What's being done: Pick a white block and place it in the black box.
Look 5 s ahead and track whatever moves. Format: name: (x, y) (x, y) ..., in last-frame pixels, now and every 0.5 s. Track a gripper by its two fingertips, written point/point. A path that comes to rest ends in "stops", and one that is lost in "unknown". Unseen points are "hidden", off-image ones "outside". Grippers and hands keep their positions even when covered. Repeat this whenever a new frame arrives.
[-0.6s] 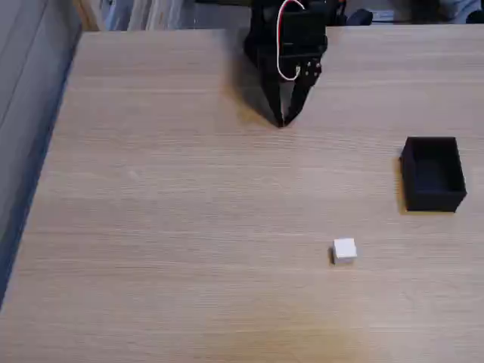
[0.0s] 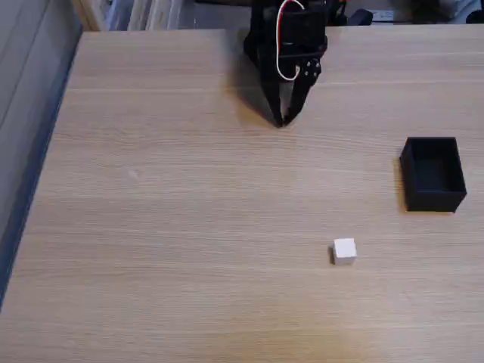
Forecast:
white block: (345, 251) (345, 251) (345, 251) (345, 251) (345, 251) (345, 251) (345, 251) (345, 251) (345, 251) (343, 251) (335, 251)
gripper: (285, 123)/(285, 123) (284, 123)/(284, 123) (283, 123)/(283, 123) (294, 124)/(303, 123) (308, 148)/(345, 146) (315, 181)/(356, 181) (326, 212)/(369, 212) (332, 236)/(374, 236) (329, 260)/(370, 262) (324, 257)/(362, 259) (327, 255)/(342, 256)

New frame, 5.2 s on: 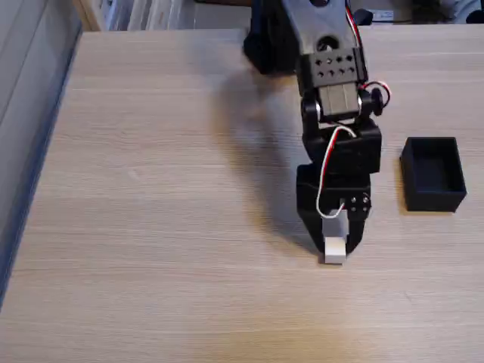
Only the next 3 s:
white block: (335, 250) (343, 188) (427, 127) (428, 156) (428, 180) stops
gripper: (327, 254)/(341, 255) (337, 193)/(351, 192) (420, 137)/(433, 131) (446, 147)/(461, 140) (436, 156)/(451, 150) (380, 139)/(380, 139) (307, 133)/(307, 133)

